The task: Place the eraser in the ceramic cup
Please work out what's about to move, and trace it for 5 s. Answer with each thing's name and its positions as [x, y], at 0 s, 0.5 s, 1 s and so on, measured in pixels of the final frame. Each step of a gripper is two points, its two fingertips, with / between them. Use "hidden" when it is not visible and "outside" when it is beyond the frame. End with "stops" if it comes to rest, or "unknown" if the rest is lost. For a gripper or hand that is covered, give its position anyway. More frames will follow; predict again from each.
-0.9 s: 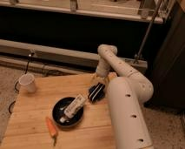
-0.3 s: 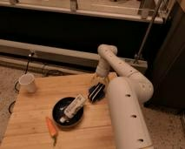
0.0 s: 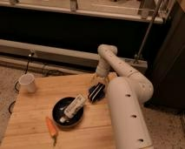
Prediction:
black eraser with white stripes: [96, 92] [96, 92] [96, 92] [96, 93] [95, 93] [96, 91] [90, 78] [72, 69] [50, 62] [35, 62] [29, 67]
robot's right gripper: [105, 90]/[89, 84] [105, 90]/[89, 84] [105, 90]/[89, 84] [102, 90]/[90, 85] [98, 89]/[95, 88] [97, 87]/[96, 87] [91, 73]/[90, 73] [69, 61]/[68, 61] [48, 54]/[46, 54] [31, 57]/[30, 58] [26, 62]/[24, 63]

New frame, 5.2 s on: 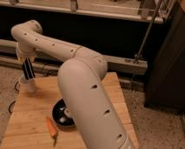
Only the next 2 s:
black eraser with white stripes: [28, 69] [27, 70] [27, 70] [26, 71] [27, 73]
robot's right gripper: [25, 64]/[24, 64] [25, 65]/[23, 65] [22, 64]/[21, 64] [27, 65]/[19, 68] [32, 64]/[12, 70]

